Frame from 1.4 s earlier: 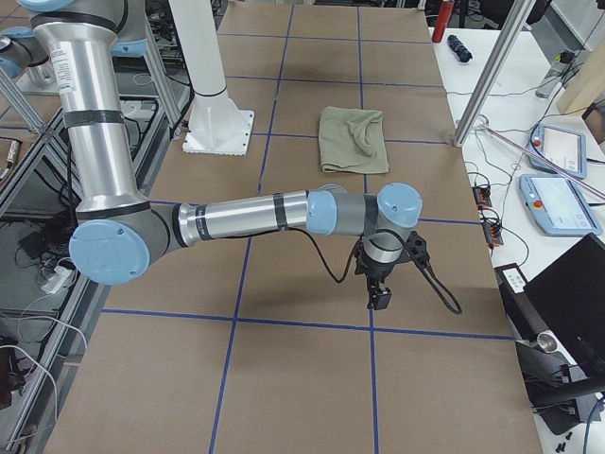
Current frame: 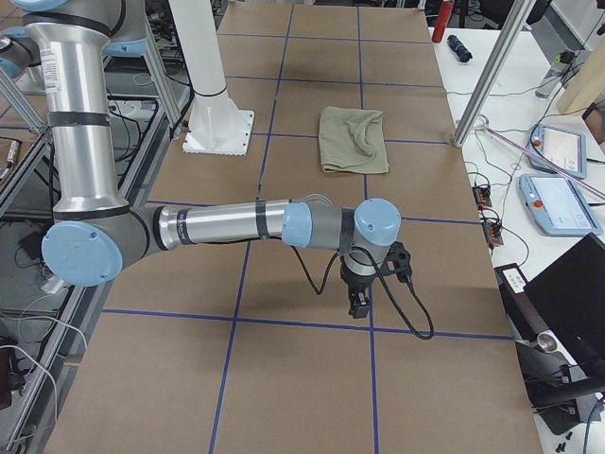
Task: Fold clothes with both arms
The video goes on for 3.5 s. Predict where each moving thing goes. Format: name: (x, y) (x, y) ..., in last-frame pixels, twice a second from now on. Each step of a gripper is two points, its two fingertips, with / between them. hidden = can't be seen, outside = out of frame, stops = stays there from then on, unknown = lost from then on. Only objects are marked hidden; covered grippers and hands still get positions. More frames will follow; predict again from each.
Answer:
robot's right gripper: (343, 280)/(350, 314) (331, 292)/(335, 327) (328, 296)/(329, 331) (336, 295)/(335, 330) stops

